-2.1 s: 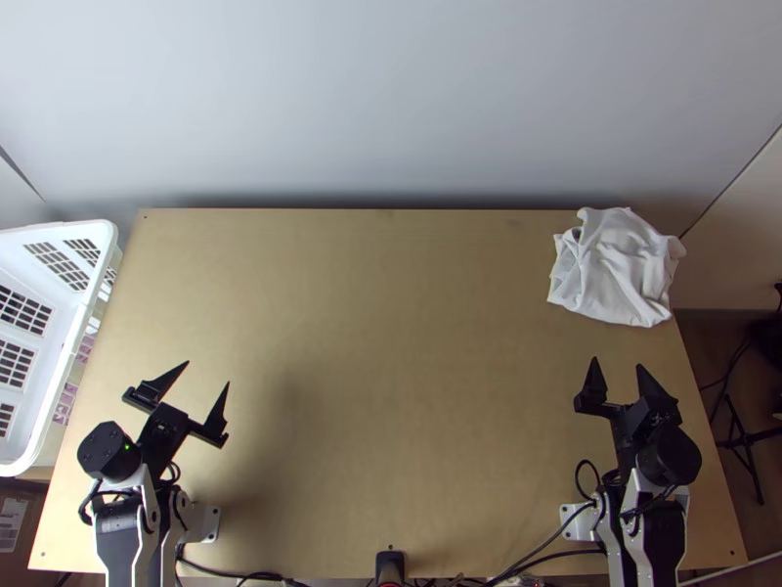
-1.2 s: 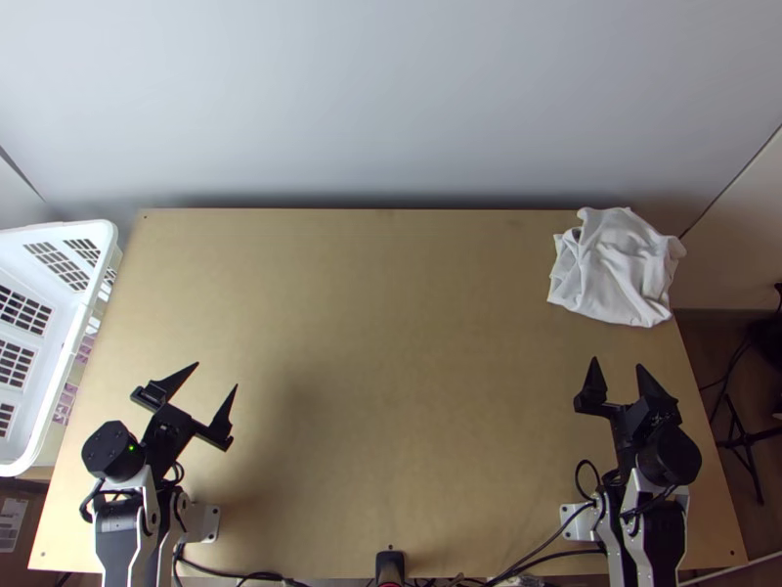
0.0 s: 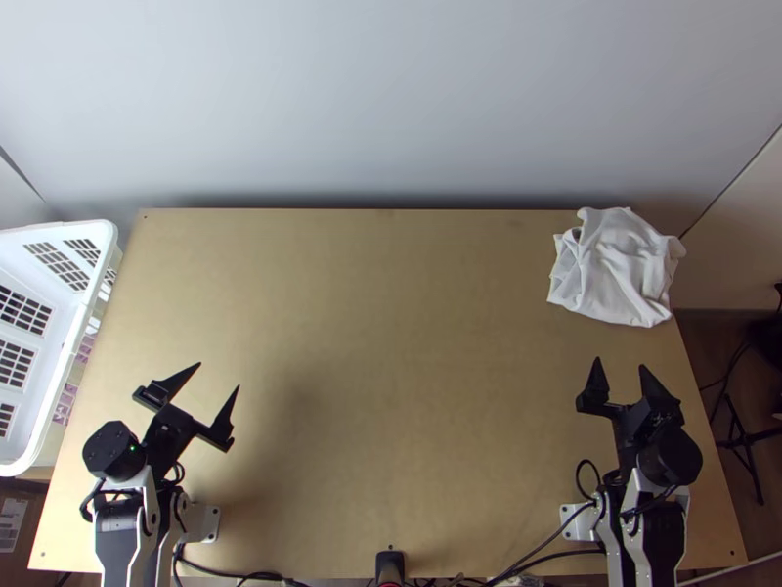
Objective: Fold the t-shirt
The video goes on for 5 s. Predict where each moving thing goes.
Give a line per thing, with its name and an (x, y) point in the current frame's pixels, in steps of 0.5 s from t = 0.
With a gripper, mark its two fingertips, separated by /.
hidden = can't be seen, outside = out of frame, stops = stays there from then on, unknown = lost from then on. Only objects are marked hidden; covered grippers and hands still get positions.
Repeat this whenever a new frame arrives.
robot's left gripper: (207, 368)/(246, 393) (205, 366)/(244, 389) (171, 349)/(217, 359) (137, 301)/(186, 305) (116, 223)/(167, 223) (118, 168)/(167, 166) (54, 182)/(102, 170) outside/(21, 228) outside/(18, 300) (1, 368)/(33, 347) (26, 398)/(56, 378)
robot's right gripper: (592, 357)/(640, 365) (586, 355)/(636, 358) (574, 348)/(625, 345) (579, 306)/(633, 301) (575, 219)/(633, 213) (568, 158)/(623, 156) (541, 171)/(590, 172) (512, 206)/(560, 201) (507, 222)/(555, 215) (507, 220)/(556, 211) (506, 215)/(556, 204)

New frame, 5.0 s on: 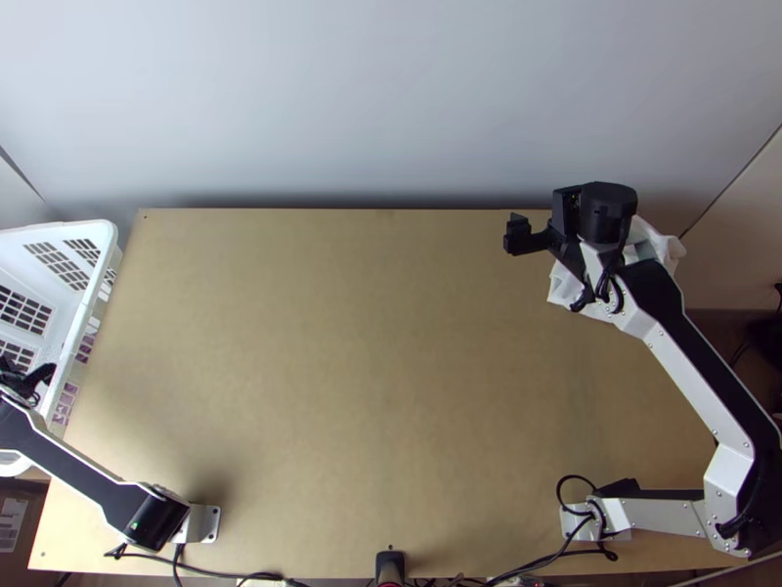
mauve t-shirt: (68, 382) (68, 382) (34, 366) (26, 303) (39, 289) (121, 308) (203, 328) (278, 337) (351, 344) (397, 331) (410, 312)
robot's left gripper: (26, 398)/(56, 378) (65, 399)/(66, 398) outside outside (16, 240)/(16, 240) (185, 294)/(185, 294) (281, 314)/(281, 314) (363, 324)/(363, 324) (428, 293)/(428, 293) (471, 258)/(471, 258) (445, 217)/(445, 217)
robot's right gripper: (506, 215)/(556, 204) (507, 217)/(557, 207) (508, 218)/(558, 208) (511, 222)/(561, 213) (511, 240)/(561, 233) (510, 269)/(558, 261) (517, 299)/(563, 294) (524, 310)/(569, 307) (524, 323)/(569, 320) (523, 332)/(567, 329) (517, 338)/(560, 335)

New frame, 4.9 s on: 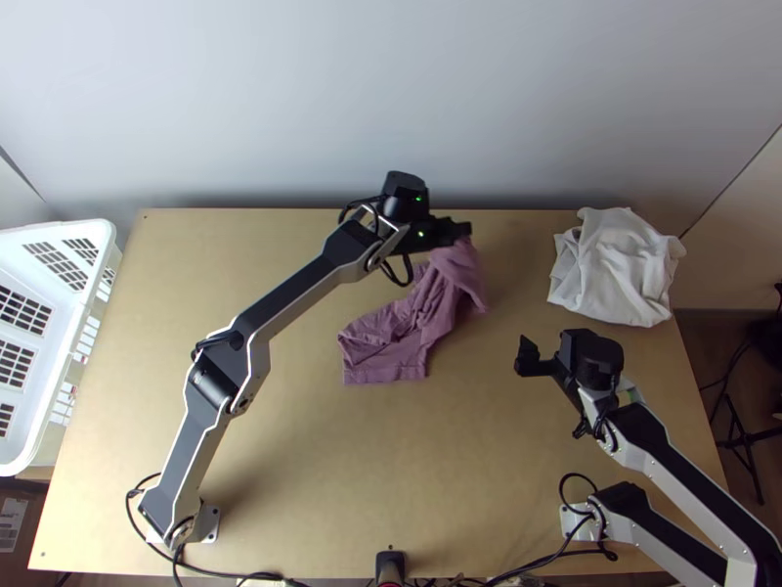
mauve t-shirt: (413, 317) (400, 296) (395, 298) (395, 298) (395, 298) (396, 299) (401, 293) (412, 270) (424, 240) (435, 220) (431, 222)
robot's left gripper: (459, 227)/(459, 227) (367, 210)/(381, 206) (297, 231)/(330, 221) (264, 261)/(299, 255) (242, 286)/(278, 280) (227, 299)/(263, 292) (235, 306)/(272, 302) (269, 319)/(305, 324) (301, 337)/(336, 352) (306, 342)/(341, 357) (378, 371)/(408, 386)
robot's right gripper: (518, 337)/(560, 334) (509, 341)/(551, 338) (479, 351)/(519, 341) (432, 366)/(467, 349) (395, 356)/(427, 334) (392, 352)/(398, 347) (411, 320)/(411, 319) (413, 207)/(414, 206) (428, 101)/(429, 100) (444, 66)/(445, 65) (443, 67)/(445, 66)

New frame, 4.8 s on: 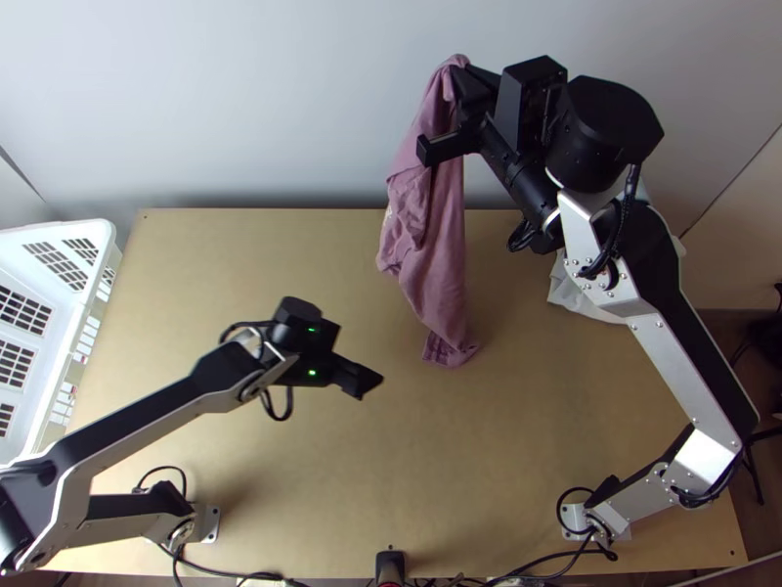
mauve t-shirt: (431, 220) (430, 225) (427, 222) (424, 219) (396, 226) (359, 262) (369, 301) (384, 306) (400, 312) (403, 310) (404, 305)
robot's left gripper: (351, 367)/(382, 382) (414, 356)/(445, 371) (437, 347)/(471, 361) (408, 323)/(408, 323) (316, 285)/(316, 285) (248, 295)/(248, 295) (279, 312)/(279, 312) (269, 312)/(271, 311) (306, 353)/(323, 348) (313, 365)/(336, 382) (366, 365)/(393, 394)
robot's right gripper: (446, 63)/(448, 63) (443, 73)/(445, 73) (447, 78)/(449, 78) (449, 82)/(451, 81) (460, 82)/(461, 81) (447, 122)/(449, 121) (461, 210)/(463, 209) (488, 227)/(489, 227) (488, 210)/(489, 210) stops

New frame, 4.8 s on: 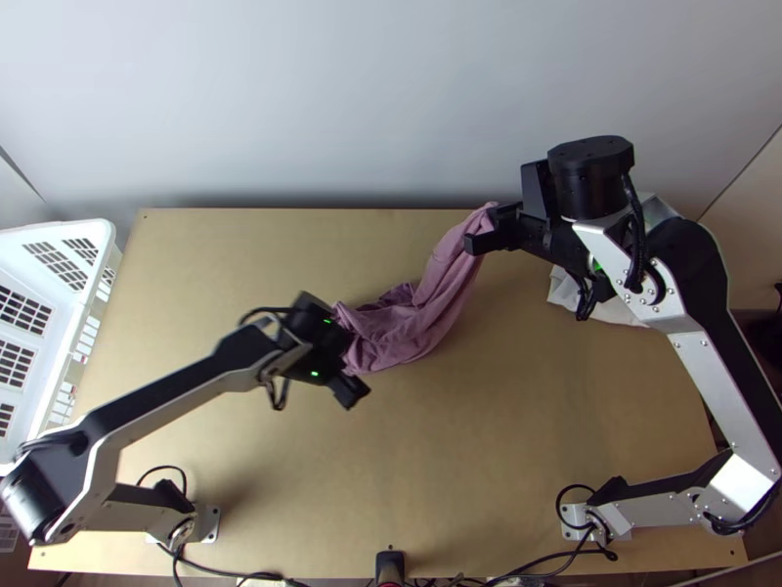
mauve t-shirt: (406, 308) (403, 301) (400, 294) (395, 291) (398, 282) (429, 306) (467, 318) (497, 304) (501, 308) stops
robot's left gripper: (345, 369)/(371, 397) (380, 360)/(406, 389) (355, 323)/(359, 325) (340, 297)/(340, 297) (273, 291)/(273, 291) (260, 386)/(260, 386) (279, 340)/(279, 340) (287, 376)/(277, 383) (351, 379)/(366, 389) (402, 363)/(432, 368) (424, 358)/(455, 358)
robot's right gripper: (486, 210)/(487, 210) (489, 205)/(490, 204) (485, 204)/(486, 204) (482, 201)/(483, 200) (517, 188)/(519, 188) (621, 134)/(622, 134) (594, 133)/(595, 134) (587, 155)/(588, 155) (580, 181)/(581, 181) (588, 188)/(589, 189) (595, 193)/(596, 193)

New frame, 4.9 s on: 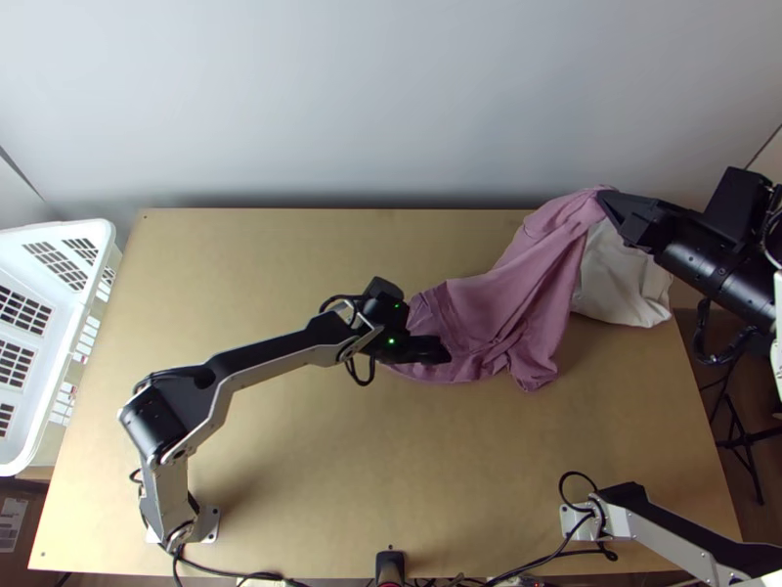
robot's left gripper: (421, 362)/(452, 362) (433, 349)/(465, 348) (442, 346)/(474, 344) (459, 359)/(470, 360) (454, 348)/(454, 348) (449, 341)/(449, 341) (470, 383)/(470, 383) (452, 367)/(467, 369) (445, 357)/(462, 357) (446, 354)/(446, 354) (442, 322)/(442, 322)
robot's right gripper: (594, 191)/(595, 191) (597, 202)/(598, 202) (596, 203)/(597, 203) (594, 204)/(595, 204) (593, 202)/(594, 202) (592, 201)/(593, 201) (595, 205)/(596, 205) (595, 201)/(597, 201) (592, 187)/(594, 188) (590, 185)/(591, 185) (584, 178)/(585, 178)

